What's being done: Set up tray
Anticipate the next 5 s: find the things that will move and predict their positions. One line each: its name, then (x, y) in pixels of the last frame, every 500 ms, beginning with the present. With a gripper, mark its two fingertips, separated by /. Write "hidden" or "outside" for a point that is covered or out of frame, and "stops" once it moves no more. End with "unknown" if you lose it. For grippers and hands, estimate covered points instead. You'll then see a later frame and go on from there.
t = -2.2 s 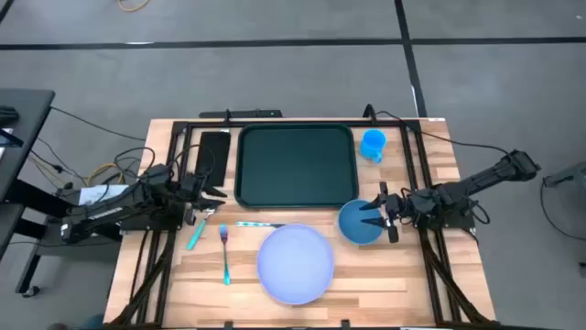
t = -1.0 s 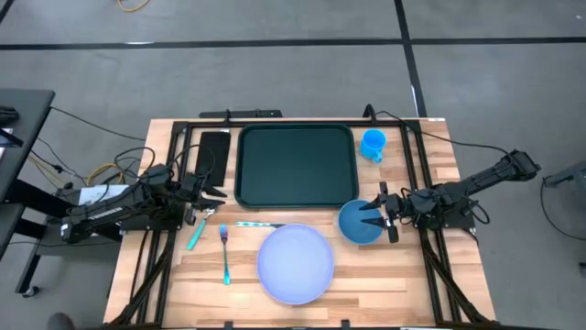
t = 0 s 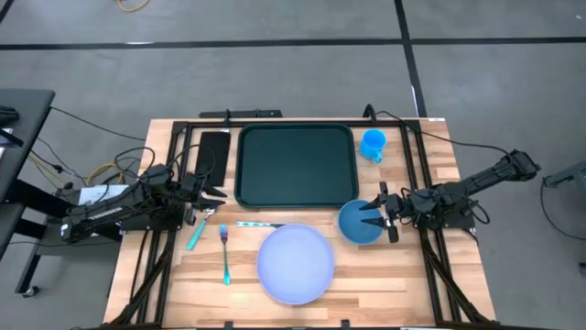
robot's right gripper: (361, 220)/(359, 210) (360, 217)/(358, 207) (358, 210)/(358, 200) (371, 180)/(374, 169) (380, 150)/(385, 142) (380, 150)/(387, 145) (381, 155)/(389, 151) (379, 160)/(387, 155) (374, 159)/(382, 154) stops

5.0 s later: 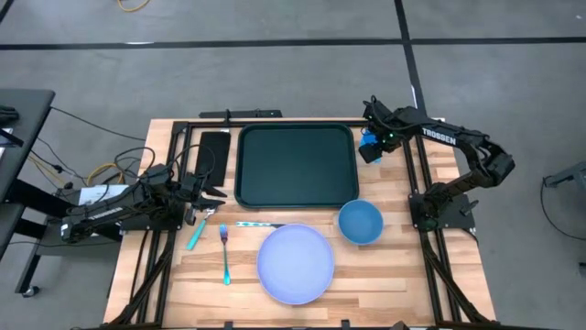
blue mug: (373, 146) (372, 145) (372, 146) (370, 140) (368, 134) (357, 120) (344, 123) (335, 127) (334, 128) (336, 134) (335, 133)
robot's right gripper: (374, 155)/(383, 150) (375, 158)/(383, 153) (375, 156)/(380, 153) (377, 155)/(379, 154) (376, 142)/(378, 141) (368, 129)/(370, 127) (351, 130)/(352, 128) (347, 132)/(348, 129) (346, 131)/(347, 129) (348, 138)/(349, 136) (347, 136)/(348, 134)

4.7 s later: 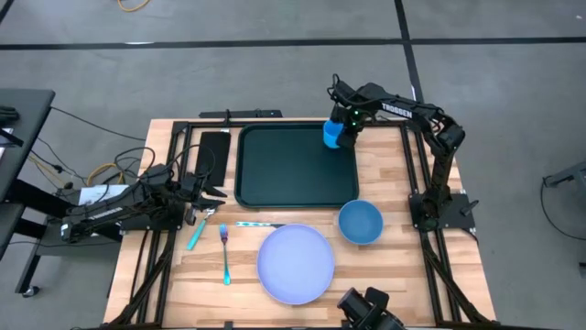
robot's right gripper: (347, 138)/(348, 136) (347, 137)/(348, 134) (347, 137)/(348, 135) (347, 138)/(349, 135) (347, 138)/(349, 135) (346, 139)/(349, 133) (349, 139)/(353, 132) (357, 141)/(361, 135) (335, 183)/(338, 175) (313, 236)/(315, 227) (306, 238)/(309, 229)

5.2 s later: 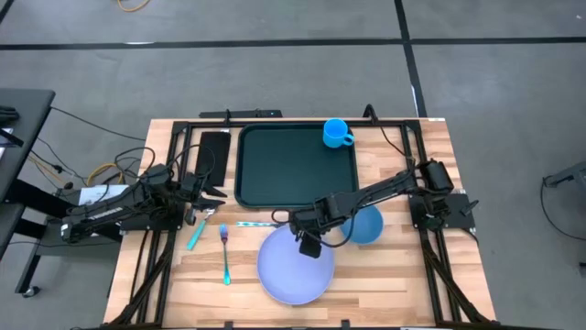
lavender plate: (296, 264) (296, 264) (296, 264) (295, 265) (293, 271) (290, 254) (286, 221) (295, 186) (302, 178) (308, 172) (310, 170)
robot's right gripper: (308, 236)/(310, 226) (309, 233)/(312, 223) (310, 236)/(314, 226) (308, 238)/(311, 231) (307, 238)/(307, 237) (301, 223)/(301, 223) (304, 190)/(304, 190) (316, 161)/(316, 161) (324, 156)/(324, 156) (332, 155)/(332, 155) (336, 155)/(337, 154)

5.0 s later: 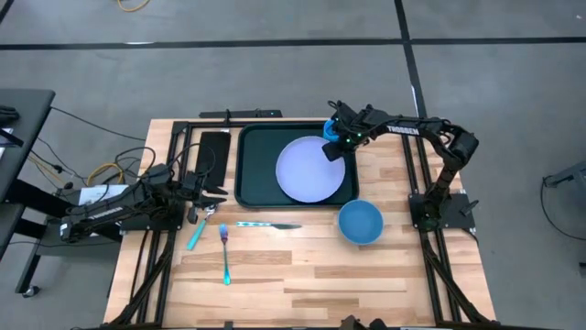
robot's right gripper: (336, 155)/(337, 154) (336, 157)/(338, 156) (341, 158)/(343, 156) (363, 191)/(365, 189) (370, 210)/(375, 203) (373, 212)/(377, 205) (368, 208)/(372, 202) (367, 206)/(371, 200) (367, 212)/(370, 206) stops

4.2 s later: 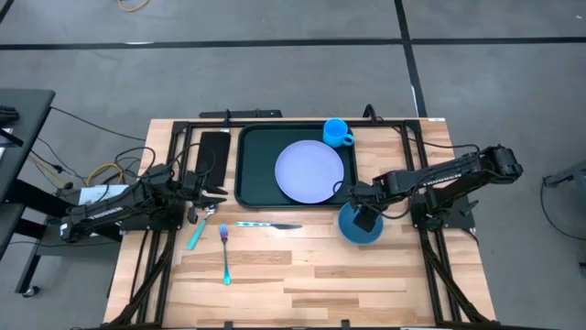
blue bowl: (360, 222) (359, 221) (358, 219) (357, 218) (340, 194) (324, 170) (317, 167) (314, 165) stops
robot's right gripper: (366, 212)/(370, 206) (367, 211)/(369, 208) (368, 210)/(368, 210) (367, 205)/(367, 205) (355, 183)/(355, 183) (331, 153)/(331, 153) (326, 155)/(326, 155) (320, 152)/(320, 152) stops

